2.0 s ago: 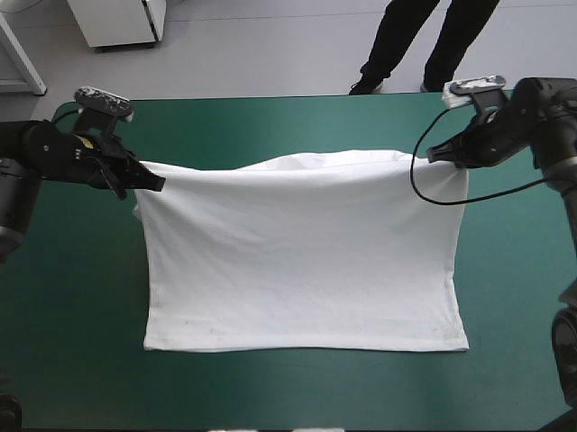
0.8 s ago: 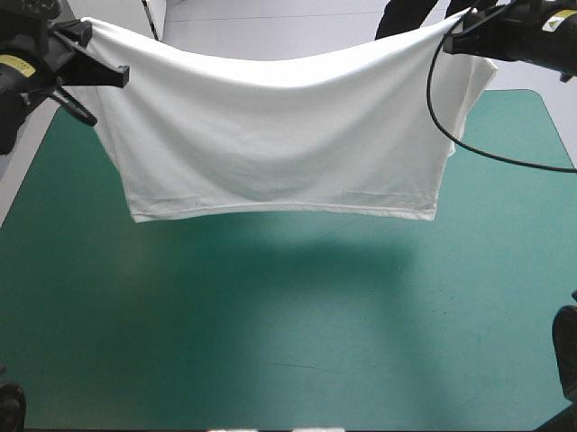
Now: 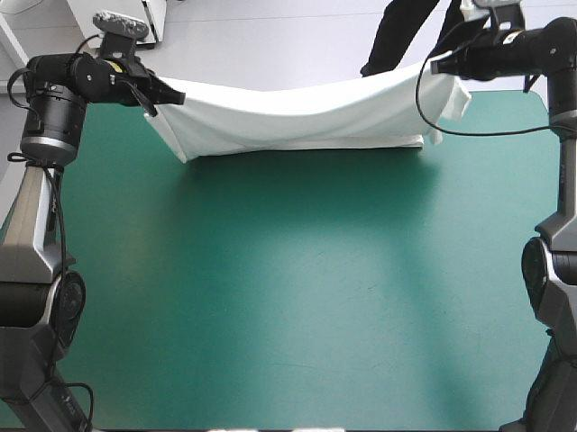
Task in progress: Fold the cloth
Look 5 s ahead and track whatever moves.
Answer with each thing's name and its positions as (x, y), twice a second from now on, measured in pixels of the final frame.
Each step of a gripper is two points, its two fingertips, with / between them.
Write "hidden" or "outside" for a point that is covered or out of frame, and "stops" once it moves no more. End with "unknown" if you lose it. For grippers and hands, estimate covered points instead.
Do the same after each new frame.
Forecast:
white cloth: (307, 115) (305, 161) (304, 201) (305, 226) (305, 233) stops
left gripper: (156, 85)/(154, 81) (167, 160)/(165, 156) (163, 234)/(161, 231) (159, 274)/(156, 272) (151, 273)/(146, 256) (154, 240)/(155, 214) (166, 223)/(161, 207) (176, 231)/(158, 226) (181, 231)/(167, 228) (187, 224)/(183, 223) (209, 214)/(206, 212)
right gripper: (440, 67)/(443, 62) (436, 151)/(439, 152) (435, 231)/(438, 235) (437, 274)/(440, 277) (442, 276)/(455, 277) (450, 243)/(469, 247) (453, 220)/(473, 227) (452, 218)/(471, 225) (449, 217)/(468, 225) stops

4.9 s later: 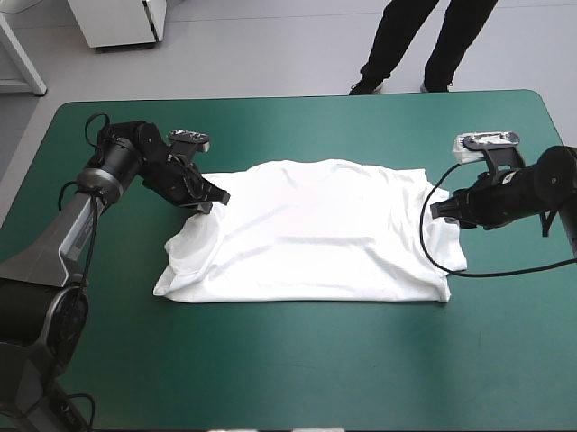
left gripper: (208, 212)/(205, 210) (215, 228)/(212, 226) (205, 216)/(202, 206) (195, 204)/(192, 185) (188, 194)/(184, 169) (187, 194)/(183, 169) (177, 193)/(174, 167) (175, 193)/(171, 167) (160, 196)/(156, 170) (147, 234)/(148, 208) (155, 294)/(159, 270)
right gripper: (447, 219)/(466, 227) (447, 222)/(466, 229) (442, 226)/(462, 229) (437, 229)/(458, 228) (435, 232)/(456, 229) (443, 234)/(456, 233) (423, 218)/(428, 220) (387, 236)/(392, 238) (389, 231)/(401, 229) (415, 234)/(435, 231) (447, 260)/(467, 261)

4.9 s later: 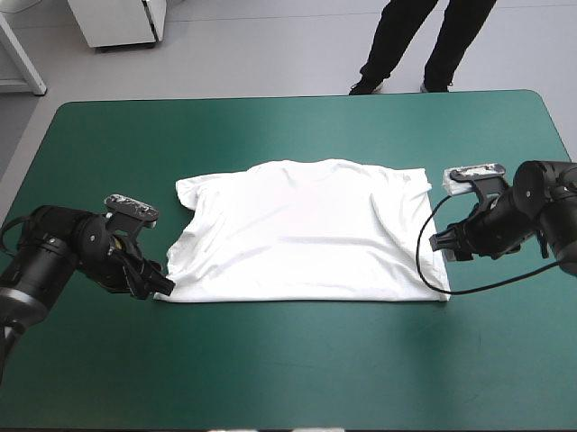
left gripper: (151, 293)/(160, 267) (168, 294)/(153, 279) (176, 294)/(158, 286) (178, 294)/(169, 290) (179, 294)/(175, 292) (179, 294)/(174, 292) (177, 291)/(172, 288) (169, 284)/(166, 280) (159, 274)/(157, 269) (157, 237)/(154, 233) (174, 226)/(171, 223)
right gripper: (446, 258)/(466, 259) (448, 264)/(468, 265) (448, 267)/(468, 267) (448, 268)/(467, 266) (440, 272)/(465, 270) (428, 284)/(458, 282) (429, 292)/(445, 290) (442, 283)/(446, 283) (456, 264)/(461, 266) (452, 236)/(456, 238) (433, 201)/(437, 202)

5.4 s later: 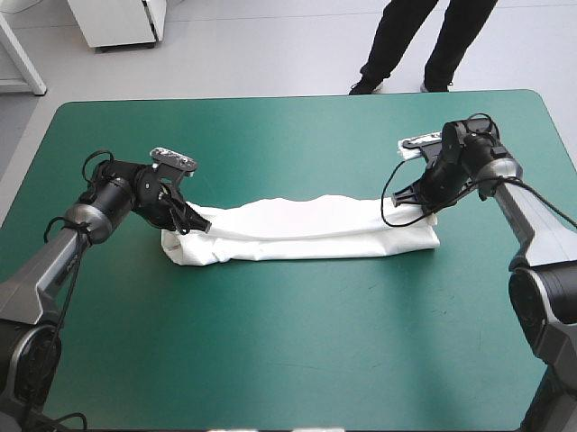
left gripper: (182, 231)/(179, 229) (184, 233)/(172, 230) (179, 226)/(161, 221) (191, 217)/(194, 204) (237, 215)/(244, 206) (280, 227)/(279, 224) (294, 232)/(291, 230) stops
right gripper: (426, 212)/(430, 213) (418, 207)/(430, 209) (433, 188)/(451, 187) (454, 184)/(472, 188) (466, 213)/(483, 221) (450, 224)/(474, 226) (435, 218)/(464, 221) (417, 222)/(446, 227) (409, 225)/(427, 225) (409, 225)/(417, 223) (408, 203)/(415, 203)

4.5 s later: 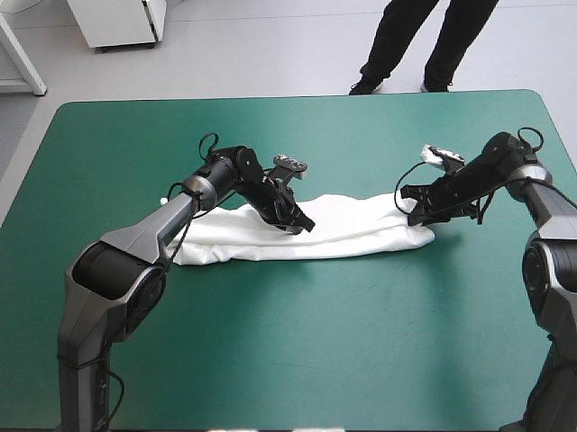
white cloth: (298, 230) (300, 226) (301, 223) (303, 220) (304, 219) (287, 219) (262, 224) (252, 228) (245, 230) stops
left gripper: (298, 233)/(294, 231) (298, 234)/(294, 232) (299, 234)/(295, 233) (300, 232)/(296, 230) (299, 220)/(296, 219) (252, 176)/(250, 171) (219, 149)/(221, 141) (206, 148)/(208, 132) (192, 152)/(196, 131) (176, 166)/(182, 146) (162, 159)/(170, 143)
right gripper: (409, 225)/(417, 223) (408, 202)/(415, 202) (407, 181)/(412, 183) (405, 170)/(410, 172) (402, 162)/(407, 165) (353, 170)/(357, 172) (281, 185)/(285, 188) (244, 213)/(249, 214) (225, 222)/(234, 223) (265, 184)/(285, 183) (315, 177)/(339, 175)

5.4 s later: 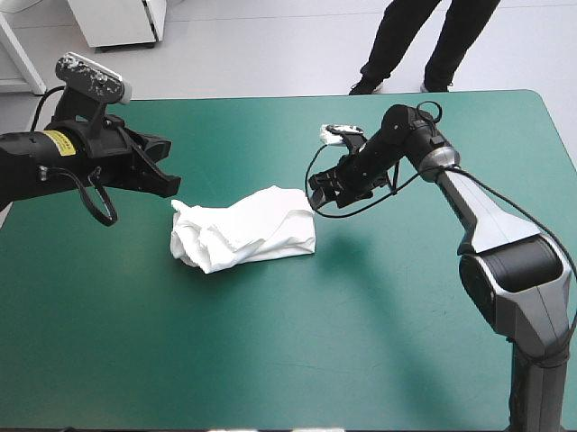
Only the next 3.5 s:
white cloth: (244, 230) (244, 230) (244, 231) (243, 232) (317, 214) (382, 219) (444, 228) (476, 232)
left gripper: (162, 159)/(170, 143) (162, 159)/(170, 143) (161, 159)/(169, 143) (156, 159)/(163, 143) (150, 160)/(158, 144) (152, 161)/(160, 144) stops
right gripper: (313, 206)/(340, 205) (299, 217)/(326, 218) (291, 223)/(312, 223) (292, 228)/(299, 226) (365, 206)/(370, 206) (433, 217)/(439, 217) (500, 233)/(506, 232) (535, 241)/(540, 240)

